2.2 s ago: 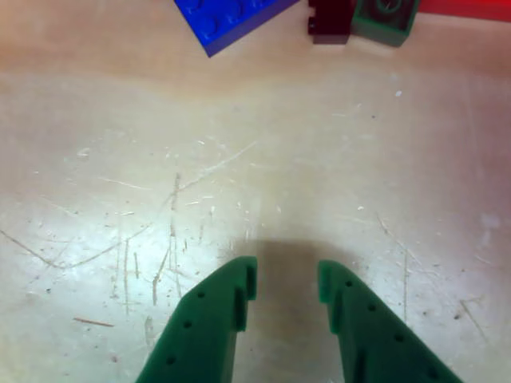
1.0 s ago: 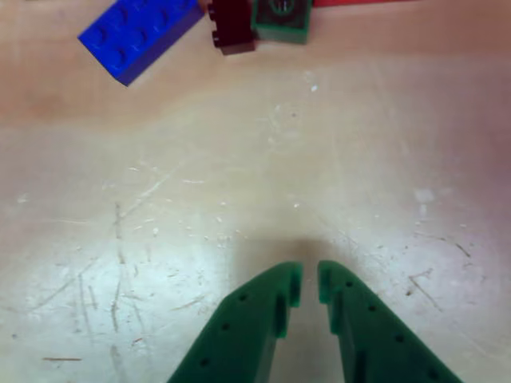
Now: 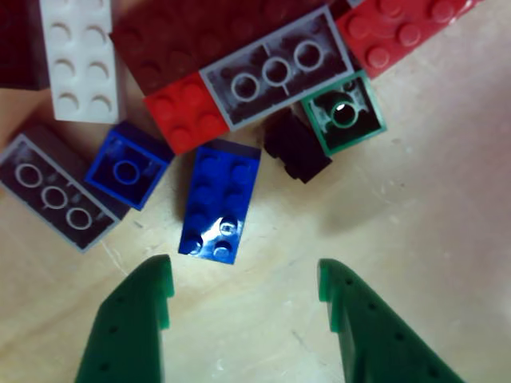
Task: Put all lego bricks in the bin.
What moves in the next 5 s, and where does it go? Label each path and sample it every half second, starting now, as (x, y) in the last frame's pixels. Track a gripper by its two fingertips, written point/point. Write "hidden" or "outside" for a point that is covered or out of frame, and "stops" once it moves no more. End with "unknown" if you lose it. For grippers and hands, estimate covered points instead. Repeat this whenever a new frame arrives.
blue 2x4 brick: (220, 202) (281, 250) (291, 263) (271, 221) (257, 190) hidden hidden hidden hidden hidden hidden
small black brick: (296, 147) (451, 224) (450, 224) hidden hidden (252, 121) (234, 234) (262, 247) (290, 261) hidden hidden
green 2x2 brick: (344, 113) (469, 163) (441, 175) hidden hidden (239, 63) (239, 169) (296, 203) (354, 237) (296, 171) (238, 105)
red 2x4 brick: (403, 20) (467, 64) (426, 113) hidden hidden hidden (232, 70) (290, 121) (349, 172) (285, 102) (222, 32)
blue 2x2 brick: hidden hidden (454, 89) hidden hidden hidden (321, 35) (362, 90) (403, 144) (343, 79) (283, 13)
blue 2x4 brick: hidden hidden (368, 42) (190, 233) (56, 377) hidden hidden hidden (319, 67) hidden hidden
green 1x3 brick: hidden (463, 0) (416, 69) hidden hidden hidden hidden hidden (349, 128) hidden hidden
light gray 2x2 brick: (351, 0) (397, 29) (375, 99) hidden hidden hidden (154, 30) (227, 90) (301, 149) (232, 82) (164, 15)
dark gray 2x6 brick: hidden (339, 0) (317, 64) hidden hidden hidden hidden hidden (244, 92) hidden hidden
brown 2x6 brick: (216, 24) (244, 77) (296, 127) hidden hidden hidden (51, 40) (138, 100) (226, 160) (149, 94) (71, 29)
light gray 2x4 brick: (276, 69) (301, 133) (323, 158) hidden hidden hidden (69, 94) (156, 144) (244, 193) (174, 129) (104, 64)
gray 2x4 brick: (60, 190) (66, 240) (193, 220) hidden hidden hidden hidden hidden (106, 227) hidden hidden
blue 2x2 brick: (129, 167) (142, 220) (236, 209) hidden hidden (6, 20) hidden hidden (148, 226) (82, 170) (15, 113)
red 2x2 brick: (186, 113) (204, 170) (271, 181) hidden hidden (38, 0) hidden hidden (192, 204) (117, 143) (43, 81)
blue 2x2 brick: hidden hidden (336, 33) (157, 230) (22, 377) hidden hidden hidden (285, 47) hidden hidden
green robot gripper: (165, 256)/(323, 260) (234, 258)/(326, 261) (252, 258)/(326, 262) (201, 258)/(324, 261) (162, 258)/(324, 261) (162, 258)/(324, 261) (179, 257)/(324, 261) (216, 257)/(324, 260) (253, 257)/(325, 260) (201, 259)/(324, 262) (149, 261)/(324, 263)

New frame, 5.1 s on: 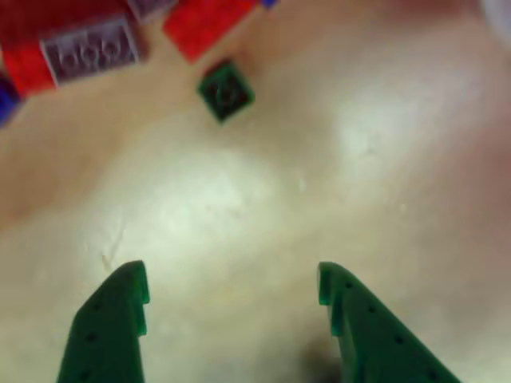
blue 2x4 brick: hidden hidden hidden (490, 215) (212, 178) (377, 34) hidden hidden hidden hidden hidden
small black brick: hidden hidden hidden (509, 305) (285, 284) (429, 126) hidden hidden hidden hidden hidden
green 2x2 brick: (226, 92) (249, 161) (272, 230) (290, 285) (286, 257) (462, 99) hidden hidden hidden hidden hidden
red 2x4 brick: (209, 18) (258, 89) (306, 161) (328, 300) hidden (259, 223) (232, 237) (206, 256) (226, 280) (267, 301) (285, 311)
blue 2x2 brick: (271, 0) (319, 69) (367, 138) (372, 280) hidden (287, 185) (259, 182) (236, 183) (253, 196) (249, 186) (208, 171)
blue 2x4 brick: hidden hidden hidden (297, 213) hidden (208, 160) (141, 165) (74, 174) (69, 184) (53, 170) (19, 181)
green 1x3 brick: hidden hidden hidden (324, 266) hidden (246, 191) (205, 197) (167, 206) (175, 218) (165, 210) (131, 208)
light gray 2x2 brick: (150, 2) (202, 70) (253, 138) (280, 286) hidden (219, 223) (176, 242) (134, 266) (134, 285) (129, 284) (107, 286)
dark gray 2x6 brick: hidden hidden hidden (232, 236) hidden (168, 200) (102, 227) (34, 258) (25, 272) (11, 263) (5, 280)
brown 2x6 brick: (56, 16) (112, 81) (167, 146) (224, 289) hidden (174, 254) (123, 291) (70, 334) (61, 355) (48, 356) (48, 362)
light gray 2x4 brick: (90, 51) (140, 117) (190, 183) hidden hidden (195, 273) (166, 308) (138, 348) (133, 370) (104, 375) (107, 374)
blue 2x2 brick: (2, 102) (45, 160) (88, 218) hidden hidden (144, 329) hidden hidden hidden hidden hidden
red 2x2 brick: (28, 69) (79, 131) (130, 193) hidden hidden (161, 298) hidden hidden hidden hidden hidden
blue 2x2 brick: hidden hidden hidden (267, 193) hidden (180, 156) (101, 164) (21, 175) (14, 183) (4, 164) hidden
green robot gripper: (139, 262)/(323, 263) (180, 260)/(324, 262) (221, 258)/(325, 260) (254, 257)/(326, 260) (189, 256)/(323, 260) (147, 260)/(323, 261) (150, 259)/(323, 261) (162, 257)/(323, 260) (186, 256)/(323, 260) (232, 257)/(323, 260) (249, 256)/(324, 259)

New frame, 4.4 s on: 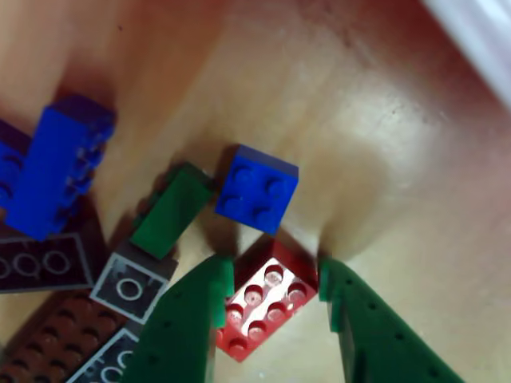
blue 2x4 brick: hidden hidden hidden (240, 244) (306, 133) hidden hidden hidden hidden hidden hidden
small black brick: hidden hidden (505, 14) (393, 208) (364, 227) hidden hidden hidden hidden hidden hidden
red 2x4 brick: (263, 299) (281, 309) (289, 314) (292, 304) (379, 168) hidden hidden hidden hidden hidden hidden
blue 2x2 brick: (257, 189) (216, 174) (277, 179) hidden (244, 254) (238, 160) (245, 134) (269, 257) (281, 259) (290, 259) hidden
blue 2x4 brick: (60, 168) (26, 179) (147, 184) hidden (168, 238) (82, 113) (47, 48) (136, 148) (181, 119) (282, 88) (259, 128)
green 1x3 brick: (172, 211) (137, 208) (222, 205) hidden (207, 263) (167, 155) (151, 113) (192, 231) (233, 206) (318, 155) (316, 175)
light gray 2x2 brick: (133, 283) (111, 286) (203, 261) hidden (185, 298) (116, 201) (75, 161) (120, 260) (159, 234) (262, 182) (273, 217)
dark gray 2x6 brick: (12, 259) (6, 276) (128, 256) hidden (134, 281) (67, 160) (14, 94) (28, 184) (70, 154) (196, 116) (194, 177)
brown 2x6 brick: (48, 355) (48, 361) hidden hidden (148, 329) (72, 231) (8, 184) (16, 270) (59, 238) (177, 193) (202, 250)
light gray 2x4 brick: (104, 375) (107, 374) (197, 336) hidden (170, 346) (82, 268) (16, 237) (42, 317) (77, 287) (200, 231) (236, 277)
blue 2x2 brick: hidden hidden (236, 369) hidden hidden hidden hidden hidden hidden (91, 263) hidden
red 2x2 brick: hidden hidden (242, 340) hidden hidden hidden hidden hidden hidden (139, 243) hidden
blue 2x2 brick: (4, 164) hidden (208, 189) hidden (142, 238) hidden hidden (84, 105) (129, 73) (244, 61) (216, 115)
green robot gripper: (228, 257)/(323, 260) (245, 256)/(324, 259) (253, 257)/(325, 260) (230, 255)/(324, 260) (178, 257)/(323, 262) (165, 258)/(323, 262) (181, 256)/(323, 261) (196, 256)/(323, 261) (223, 256)/(323, 261) (253, 258)/(326, 261) (229, 257)/(325, 260)

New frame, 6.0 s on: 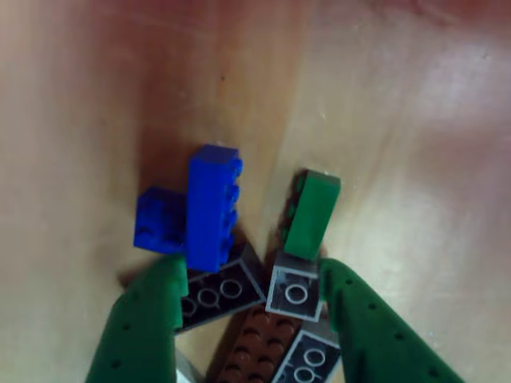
blue 2x4 brick: hidden hidden hidden hidden hidden (337, 113) hidden hidden hidden (271, 148) (263, 133)
small black brick: hidden hidden hidden hidden hidden (401, 202) hidden hidden hidden (354, 267) (347, 252)
green 2x2 brick: hidden hidden hidden hidden (422, 266) (438, 189) hidden hidden hidden (398, 259) (393, 240)
red 2x4 brick: hidden hidden hidden hidden (421, 211) (450, 132) hidden hidden hidden (418, 187) (411, 167)
blue 2x2 brick: hidden hidden hidden hidden (361, 178) (378, 68) hidden hidden hidden (326, 93) (316, 76)
blue 2x4 brick: (213, 207) (257, 312) (284, 301) (298, 278) (318, 240) (350, 183) hidden hidden hidden (256, 238) (250, 223)
green 1x3 brick: (311, 215) (359, 313) (433, 297) (481, 271) hidden (288, 306) (246, 207) (265, 248) (291, 236) (316, 224) (321, 203)
light gray 2x2 brick: (296, 288) hidden hidden (427, 339) hidden hidden (118, 198) (119, 236) hidden hidden hidden
dark gray 2x6 brick: (192, 299) (248, 366) (264, 351) (267, 331) hidden (122, 252) (13, 31) (16, 52) hidden hidden hidden
brown 2x6 brick: (252, 363) hidden hidden (303, 378) hidden hidden (7, 131) (4, 164) hidden hidden hidden
light gray 2x4 brick: (306, 367) hidden hidden hidden hidden hidden (10, 203) (4, 238) hidden hidden hidden
blue 2x2 brick: (162, 221) (206, 321) (227, 293) (237, 259) hidden (169, 334) hidden hidden hidden hidden hidden
green robot gripper: (181, 255)/(323, 259) (201, 255)/(324, 259) (243, 257)/(324, 259) (271, 259)/(325, 260) (226, 259)/(324, 262) (164, 258)/(323, 262) (184, 257)/(323, 261) (215, 256)/(323, 260) (225, 256)/(323, 260) (234, 255)/(323, 260) (218, 254)/(323, 259)

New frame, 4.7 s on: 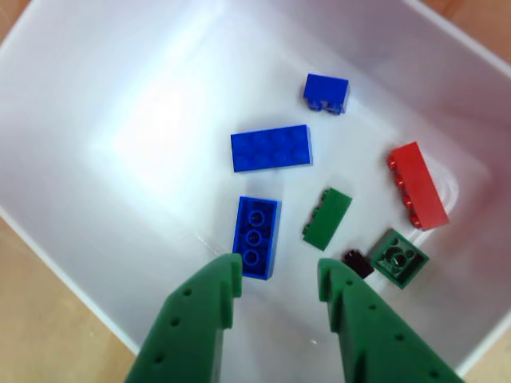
blue 2x4 brick: (271, 148) hidden hidden hidden (349, 131) (392, 119) hidden hidden hidden (298, 210) hidden
small black brick: (354, 267) hidden hidden hidden (420, 244) (453, 236) hidden hidden hidden (386, 316) hidden
green 2x2 brick: (398, 259) hidden hidden hidden (456, 232) (488, 226) hidden hidden hidden (427, 307) hidden
red 2x4 brick: (418, 187) hidden hidden hidden hidden hidden hidden hidden hidden (440, 239) hidden
blue 2x2 brick: (326, 93) hidden hidden hidden (404, 81) (452, 73) hidden hidden hidden (347, 157) hidden
blue 2x4 brick: (256, 238) hidden hidden hidden (330, 211) (364, 194) hidden hidden hidden (283, 292) hidden
green 1x3 brick: (327, 219) hidden hidden hidden (399, 196) (438, 187) hidden hidden hidden (359, 271) hidden
light gray 2x2 brick: hidden (256, 188) (244, 239) (270, 254) (290, 252) (390, 218) hidden hidden hidden (314, 326) hidden
dark gray 2x6 brick: hidden (160, 66) (124, 28) (188, 224) (240, 381) (172, 373) (237, 260) (287, 271) (293, 270) (305, 262) hidden
brown 2x6 brick: hidden (142, 142) (68, 140) hidden hidden hidden (196, 319) (228, 370) (315, 381) hidden (237, 219)
light gray 2x4 brick: hidden (176, 202) (101, 229) hidden hidden hidden (210, 377) hidden hidden hidden (287, 237)
gray 2x4 brick: hidden (26, 201) hidden hidden hidden hidden (8, 339) (18, 355) hidden hidden (145, 287)
blue 2x2 brick: hidden (70, 199) hidden hidden hidden hidden (56, 351) (81, 375) hidden hidden (183, 280)
red 2x2 brick: hidden (117, 180) (11, 182) hidden hidden hidden (136, 357) hidden hidden hidden (236, 285)
blue 2x2 brick: hidden (192, 3) hidden hidden hidden (172, 322) (300, 186) (384, 213) (366, 259) hidden (208, 26)
green robot gripper: (238, 255)/(323, 260) (210, 254)/(323, 259) (192, 256)/(323, 260) (226, 256)/(325, 260) (241, 255)/(325, 260) (161, 258)/(323, 261) (147, 259)/(323, 262) (241, 257)/(324, 261) (243, 256)/(325, 260) (185, 257)/(324, 260) (159, 257)/(323, 260)

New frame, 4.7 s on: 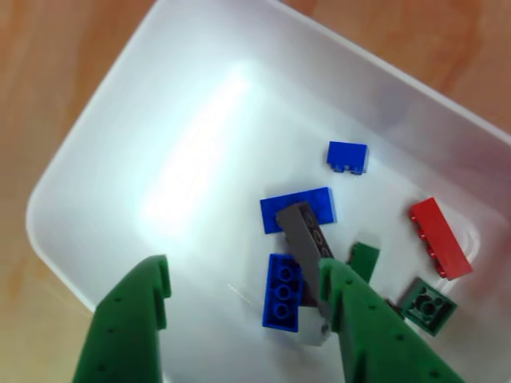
blue 2x4 brick: (298, 210) hidden hidden hidden hidden (253, 199) (383, 85) hidden hidden hidden hidden
small black brick: (386, 316) hidden hidden hidden hidden (380, 260) (485, 149) hidden hidden hidden hidden
green 2x2 brick: (427, 307) hidden hidden hidden hidden (413, 227) (509, 122) hidden hidden hidden hidden
red 2x4 brick: (440, 239) hidden hidden hidden hidden (387, 159) (509, 62) hidden hidden hidden hidden
blue 2x2 brick: (347, 157) hidden hidden hidden hidden (264, 129) (410, 27) hidden hidden hidden hidden
blue 2x4 brick: (283, 292) hidden hidden hidden hidden hidden (386, 161) hidden hidden hidden hidden
green 1x3 brick: (359, 271) hidden hidden hidden hidden (336, 224) (454, 124) hidden hidden hidden hidden
light gray 2x2 brick: (314, 326) hidden hidden hidden hidden hidden (419, 188) hidden hidden hidden hidden
dark gray 2x6 brick: (310, 259) hidden hidden hidden hidden (289, 235) (409, 128) hidden hidden hidden hidden
brown 2x6 brick: hidden (233, 223) (164, 293) (223, 299) (228, 297) (228, 297) (318, 135) hidden hidden hidden hidden
light gray 2x4 brick: hidden (284, 240) (228, 290) (288, 283) (291, 280) (291, 279) (475, 56) hidden hidden hidden hidden
gray 2x4 brick: hidden (145, 287) hidden hidden (216, 371) hidden hidden hidden (164, 236) (164, 238) (222, 250)
blue 2x2 brick: hidden (181, 286) (148, 381) (204, 381) (260, 357) hidden hidden hidden (224, 249) (229, 251) (289, 266)
red 2x2 brick: hidden (234, 290) (205, 365) (279, 373) hidden hidden hidden hidden (305, 330) (310, 340) (343, 365)
blue 2x2 brick: hidden (195, 30) (2, 93) (28, 78) (149, 93) hidden (304, 351) (406, 179) (508, 6) hidden hidden
green robot gripper: (162, 257)/(323, 259) (153, 257)/(323, 260) (93, 266)/(323, 259) (163, 257)/(326, 259) (191, 255)/(327, 260) (191, 255)/(327, 259) (99, 266)/(323, 262) (98, 266)/(323, 262) (97, 266)/(323, 263) (132, 261)/(323, 262) (185, 257)/(326, 261)

